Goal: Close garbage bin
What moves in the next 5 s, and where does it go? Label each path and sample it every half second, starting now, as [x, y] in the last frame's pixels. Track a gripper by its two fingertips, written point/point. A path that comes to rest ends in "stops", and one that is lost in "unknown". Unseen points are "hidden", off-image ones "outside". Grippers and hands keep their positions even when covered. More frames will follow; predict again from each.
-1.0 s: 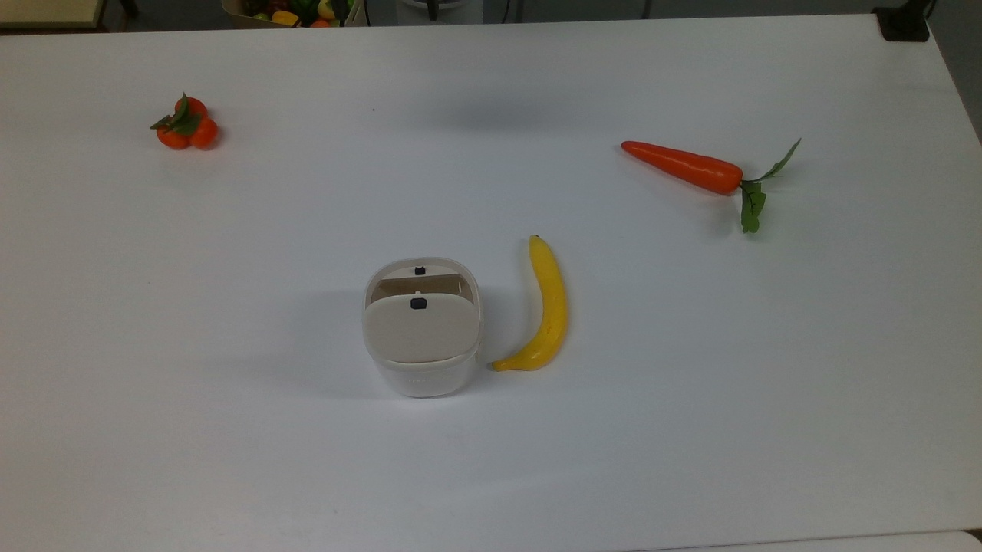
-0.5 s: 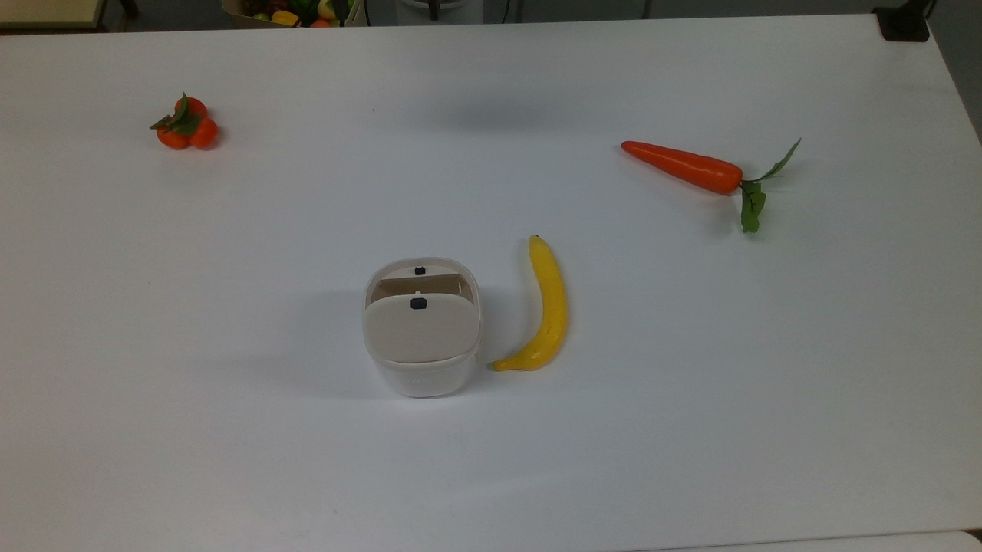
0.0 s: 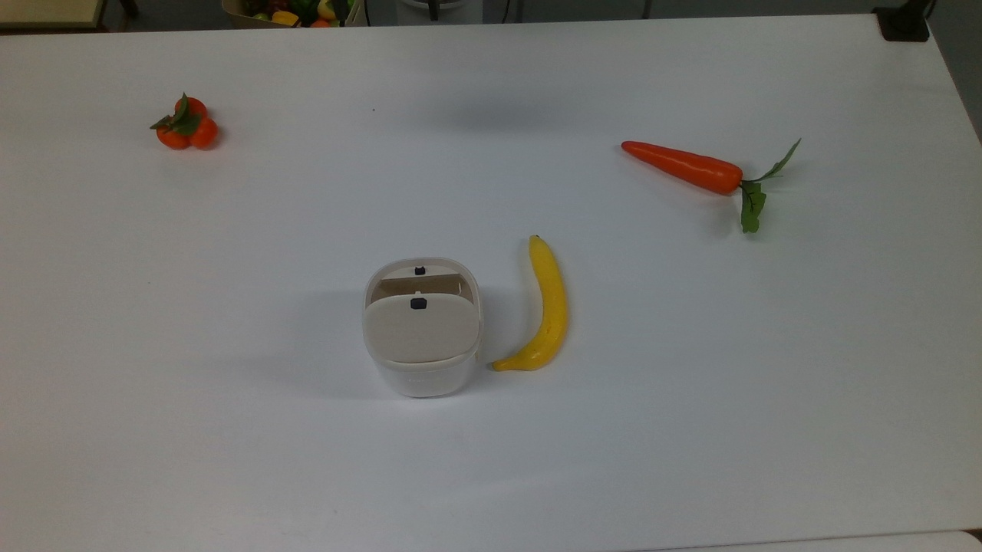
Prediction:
gripper: [345, 18]/[431, 18] [341, 24]/[427, 18] [367, 35]/[403, 31] [391, 49]/[392, 49] [389, 84]/[389, 84] [370, 150]/[371, 150] [372, 221]/[372, 221] [397, 281]/[397, 281] [411, 320]/[411, 320] [412, 326]/[413, 326] [405, 316]/[406, 316]

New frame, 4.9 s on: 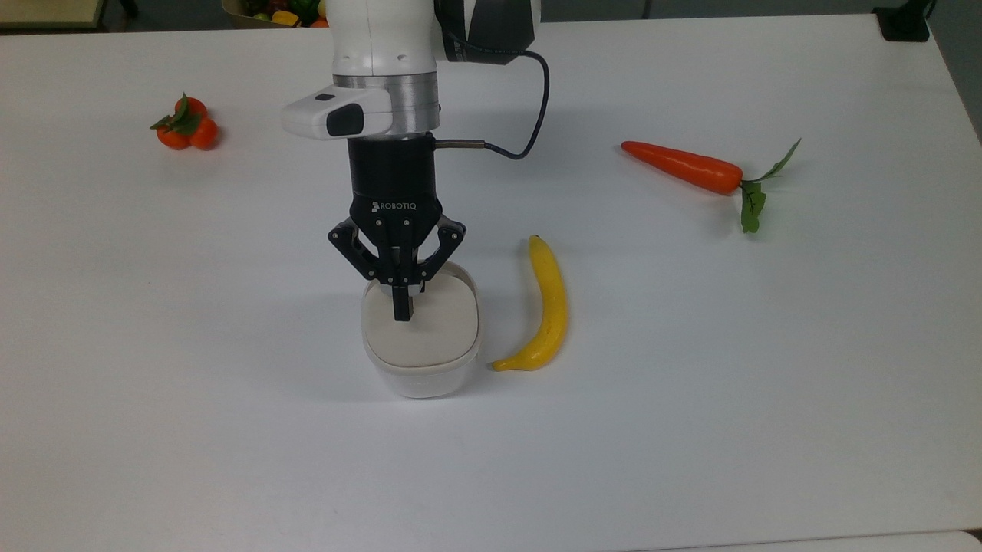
gripper: [405, 320]/[405, 320] [409, 293]/[410, 293] [414, 289]/[414, 289] [414, 288]/[415, 288] [415, 288]/[415, 288] [403, 280]/[404, 280] [375, 175]/[414, 174] [349, 75]/[432, 75] [371, 17]/[457, 17] [394, 19]/[481, 11] unknown

